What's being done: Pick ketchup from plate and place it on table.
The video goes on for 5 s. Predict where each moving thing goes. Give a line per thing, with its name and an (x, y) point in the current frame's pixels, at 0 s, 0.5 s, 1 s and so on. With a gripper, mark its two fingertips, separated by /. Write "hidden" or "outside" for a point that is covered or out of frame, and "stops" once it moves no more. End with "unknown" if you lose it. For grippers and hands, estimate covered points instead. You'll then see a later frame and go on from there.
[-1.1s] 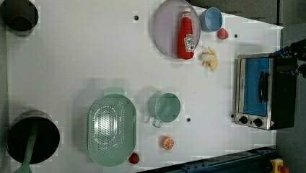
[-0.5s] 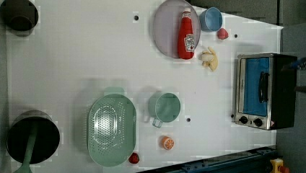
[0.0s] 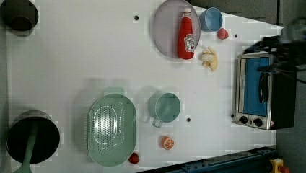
red ketchup bottle: (186, 36) (186, 36) (186, 36) (186, 35) (187, 35) (188, 33) (201, 42) (227, 52) (255, 63) (226, 81) (209, 90)
black robot gripper: (244, 52)/(258, 69) (200, 55)/(215, 63) (192, 44)/(207, 47) (185, 41)/(200, 43) (179, 38)/(193, 39) (177, 36)/(192, 37) (190, 43)/(205, 44) (214, 53)/(231, 53) (241, 62)/(260, 63) (214, 82)/(231, 82) (197, 89)/(213, 91)

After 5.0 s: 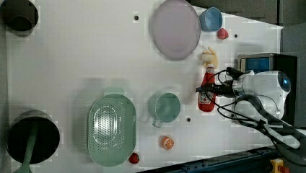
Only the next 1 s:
red ketchup bottle: (207, 90) (202, 89) (198, 88)
black robot gripper: (196, 90)/(212, 91) (214, 69)/(229, 77) (228, 54)/(243, 66)

